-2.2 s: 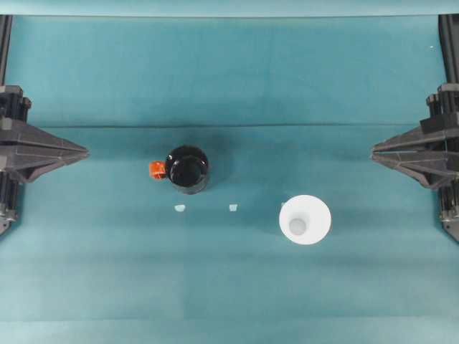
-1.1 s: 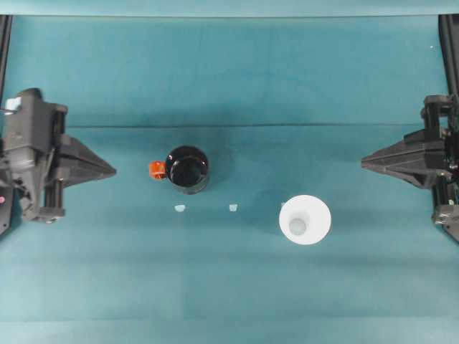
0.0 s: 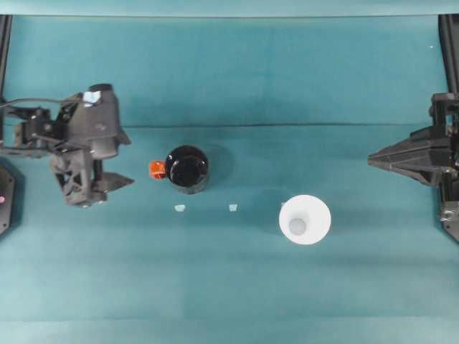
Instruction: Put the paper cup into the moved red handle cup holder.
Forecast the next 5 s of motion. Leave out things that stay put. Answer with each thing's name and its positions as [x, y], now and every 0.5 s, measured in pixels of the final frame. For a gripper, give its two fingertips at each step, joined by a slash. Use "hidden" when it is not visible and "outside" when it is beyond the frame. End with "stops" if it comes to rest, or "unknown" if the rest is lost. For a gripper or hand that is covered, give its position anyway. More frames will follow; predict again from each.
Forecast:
black cup holder with red handle: [184, 170] [184, 170] [184, 170] [184, 170] [185, 168] [187, 157] [194, 147] [206, 149] [219, 172] [225, 190] [224, 195]
left gripper: [131, 143]/[134, 181] [154, 151]/[155, 179] [164, 157]/[164, 181] [166, 161]/[165, 181] [166, 162]/[165, 174] [166, 153]/[165, 162] [170, 144]/[168, 153] [180, 147]/[178, 157] [196, 168]/[193, 178] [203, 184]/[200, 194] [203, 190]/[200, 199]

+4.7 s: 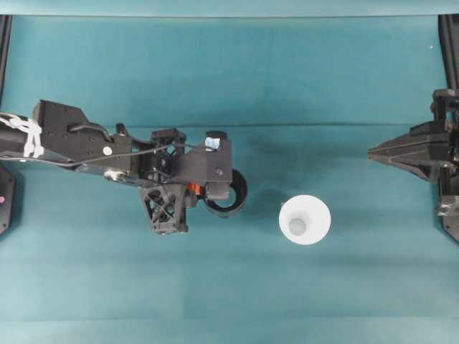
left gripper: [201, 188]/[199, 197] [204, 191]/[202, 201] [206, 192]/[204, 201] [208, 193]/[206, 203] [207, 192]/[204, 206] [207, 184]/[205, 214] [175, 170]/[177, 206] [143, 157]/[142, 197] [131, 154]/[128, 196] stops
right gripper: [367, 151]/[367, 156] [367, 152]/[367, 156] [367, 152]/[367, 156] [367, 152]/[367, 156] [367, 152]/[367, 156] [368, 151]/[368, 156] [371, 152]/[371, 158] [357, 139]/[350, 181] [325, 157]/[315, 194] [310, 171]/[300, 203] [307, 187]/[297, 210]

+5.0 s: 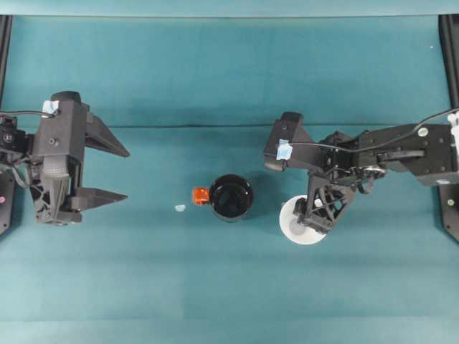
white paper cup: [305, 219] [305, 219] [299, 212] [277, 189] [255, 166] [232, 180] [230, 186] [229, 192] stops
right gripper: [307, 186]/[297, 210] [304, 195]/[300, 202] [298, 188]/[295, 194] [278, 164]/[275, 170] [257, 140]/[254, 146] [232, 156]/[229, 162] [230, 162]/[227, 168] [228, 169]/[225, 175] [228, 167]/[221, 184] [232, 159]/[220, 189] [251, 148]/[239, 184]

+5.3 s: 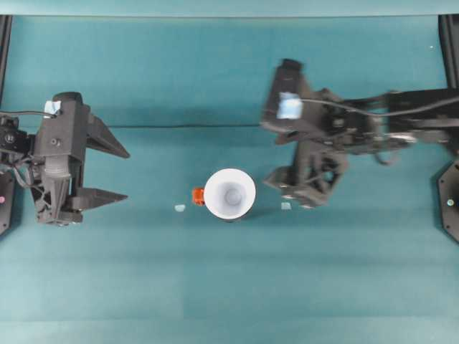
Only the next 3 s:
right gripper: [275, 142]/[263, 181] [294, 139]/[284, 179] [303, 136]/[294, 177] stops

